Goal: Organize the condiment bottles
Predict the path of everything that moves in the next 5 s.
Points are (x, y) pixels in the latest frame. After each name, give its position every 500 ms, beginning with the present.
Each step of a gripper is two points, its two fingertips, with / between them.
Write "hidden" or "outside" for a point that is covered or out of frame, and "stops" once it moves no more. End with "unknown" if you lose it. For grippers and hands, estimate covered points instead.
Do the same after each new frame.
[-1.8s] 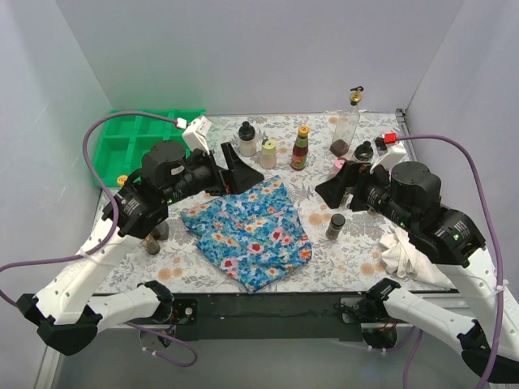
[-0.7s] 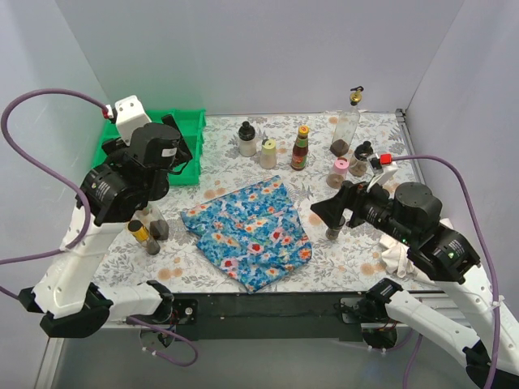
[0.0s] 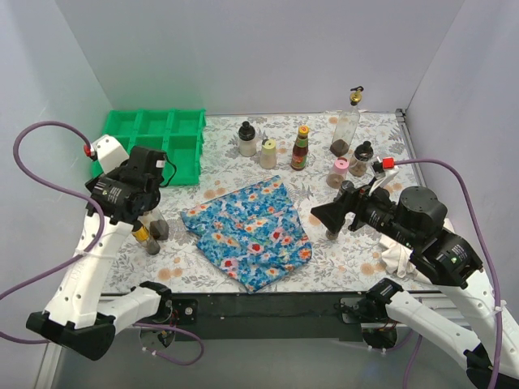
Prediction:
tall glass bottle with gold spout: (147, 215) (147, 215) (147, 215) (150, 210) (163, 173) (177, 121) (176, 103) (180, 100) (183, 102) stops
robot's left gripper: (117, 198)/(143, 177) (125, 210)/(147, 189) (129, 205)/(148, 187) (137, 195)/(144, 189) (146, 155)/(154, 150) (164, 92)/(173, 89) (165, 76)/(174, 74) (168, 71)/(176, 68) (175, 82)/(182, 80) (178, 83)/(186, 81) (176, 78)/(183, 76)
robot's right gripper: (312, 208)/(334, 199) (313, 208)/(334, 199) (315, 209)/(336, 199) (314, 208)/(336, 198) (314, 208)/(336, 198) (315, 204)/(338, 195) (312, 199)/(337, 190) stops

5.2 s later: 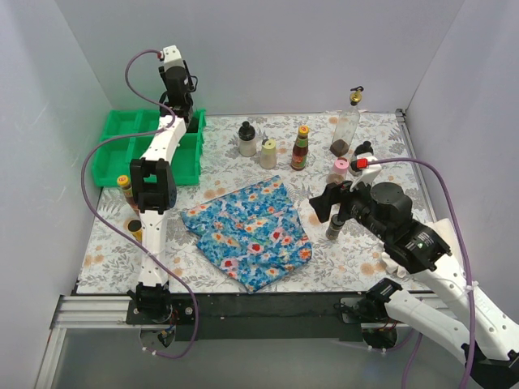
red sauce bottle with yellow cap: (135, 199) (135, 199) (135, 199) (135, 199) (135, 199) (135, 199) (135, 199) (135, 199) (131, 182) (128, 138) (139, 113)
robot's left gripper: (174, 75)/(181, 73) (169, 74)/(176, 71) (168, 76)/(192, 69) (150, 65)/(177, 52) (131, 142)/(158, 124) (106, 181)/(129, 161) (117, 186)/(134, 171) (123, 192)/(134, 183) (124, 185)/(131, 180) (105, 120)/(112, 114) (125, 99)/(132, 95)
robot's right gripper: (311, 199)/(337, 191) (309, 199)/(336, 191) (311, 198)/(337, 190) (320, 196)/(346, 188) (324, 208)/(348, 199) (327, 215)/(348, 206) (327, 216)/(348, 207) (327, 216)/(348, 207) (326, 216)/(347, 207) (323, 212)/(344, 204) (319, 207)/(341, 200)

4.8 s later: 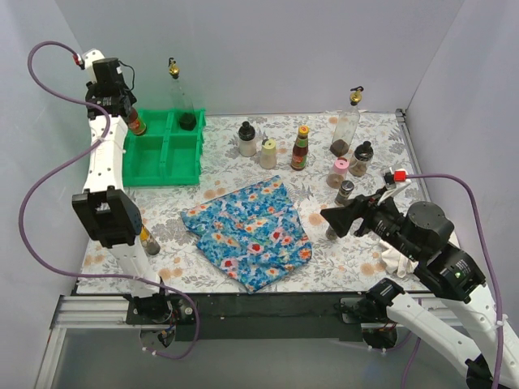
red sauce bottle with yellow cap: (132, 118) (147, 108) (155, 116) (156, 114) (157, 113) stops
robot's left gripper: (116, 102)/(123, 97) (133, 91)/(141, 88) (145, 101)/(152, 98) (145, 99)/(152, 97) (146, 98)/(153, 96) (136, 96)/(158, 87) (117, 95)/(140, 76) (112, 185)/(129, 158) (121, 232)/(135, 205) (132, 242)/(147, 217) (138, 239)/(144, 229)
robot's right gripper: (322, 209)/(344, 201) (315, 206)/(337, 199) (316, 205)/(338, 197) (315, 204)/(338, 196) (314, 204)/(337, 196) (314, 205)/(336, 197) (321, 210)/(342, 202) (328, 218)/(348, 210) (321, 221)/(340, 213) stops

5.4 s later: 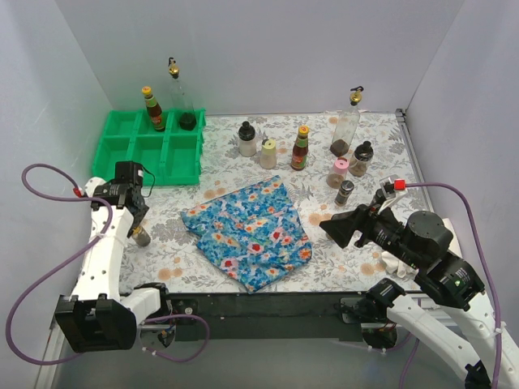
slim spice bottle with yellow band: (134, 229) (120, 178) hidden (111, 111) (116, 115) (119, 118) stops
robot's left gripper: (130, 230)/(136, 221) (117, 155)/(125, 147) (111, 104)/(120, 98) (105, 102)/(114, 96) (110, 107)/(118, 102) (118, 121)/(125, 116) (118, 119)/(125, 113) (116, 119)/(124, 114) (117, 120)/(124, 115) (115, 120)/(124, 114) (109, 122)/(125, 111)
robot's right gripper: (321, 222)/(339, 215) (318, 221)/(336, 214) (315, 217)/(334, 210) (312, 214)/(332, 209) (313, 213)/(333, 208) (310, 212)/(330, 208) (308, 213)/(329, 209) stops

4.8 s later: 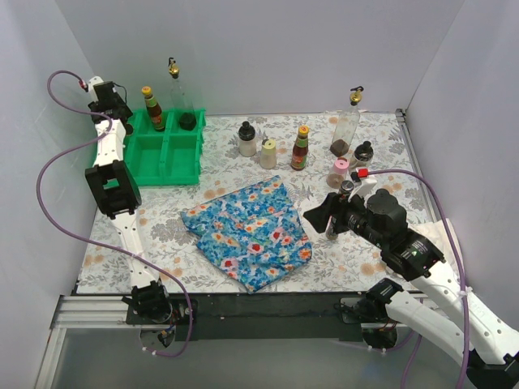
slim spice bottle with yellow band: (120, 118) (119, 118) (119, 118) hidden hidden hidden (118, 114) (115, 103) (119, 105) (118, 109) (117, 116)
robot's left gripper: (113, 119)/(122, 113) (106, 124)/(123, 112) (117, 134)/(134, 123) (121, 134)/(135, 125) (123, 132)/(135, 124) (126, 130)/(133, 125) (116, 116)/(125, 111) (96, 87)/(106, 81) (115, 105)/(123, 99) (112, 102)/(120, 97) (110, 114)/(117, 108)
robot's right gripper: (305, 212)/(325, 208) (305, 213)/(325, 209) (306, 213)/(326, 209) (305, 214)/(326, 210) (305, 214)/(325, 210) (304, 214)/(325, 209) (303, 213)/(323, 209) (304, 208)/(323, 202) (305, 210)/(324, 202) (300, 208)/(319, 202) (298, 208)/(317, 202)

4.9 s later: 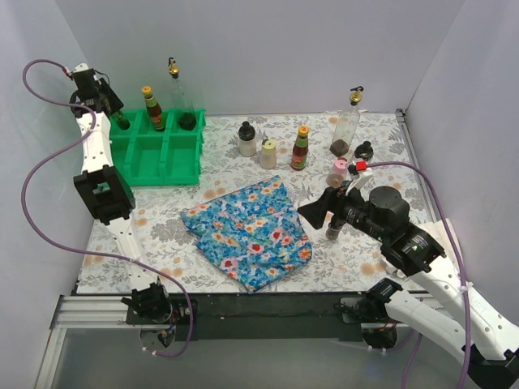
slim spice bottle with yellow band: (117, 115) (118, 118) (119, 121) (117, 115) (116, 109) (178, 126) (217, 152) (229, 163) (225, 157) (223, 157) (222, 153)
robot's left gripper: (109, 109)/(117, 104) (113, 120)/(121, 114) (114, 118)/(121, 113) (114, 115)/(122, 110) (106, 103)/(114, 97) (138, 97)/(146, 92) (210, 151)/(216, 148) (216, 157)/(221, 155) (215, 149)/(219, 146) (213, 143)/(221, 137) (210, 142)/(218, 137)
robot's right gripper: (299, 208)/(318, 201) (296, 207)/(315, 201) (295, 207)/(315, 201) (295, 207)/(314, 201) (294, 207)/(314, 200) (269, 175)/(289, 159) (233, 191)/(246, 161) (229, 187)/(238, 161) (227, 169)/(234, 157) (221, 168)/(231, 156) (221, 164)/(232, 154)

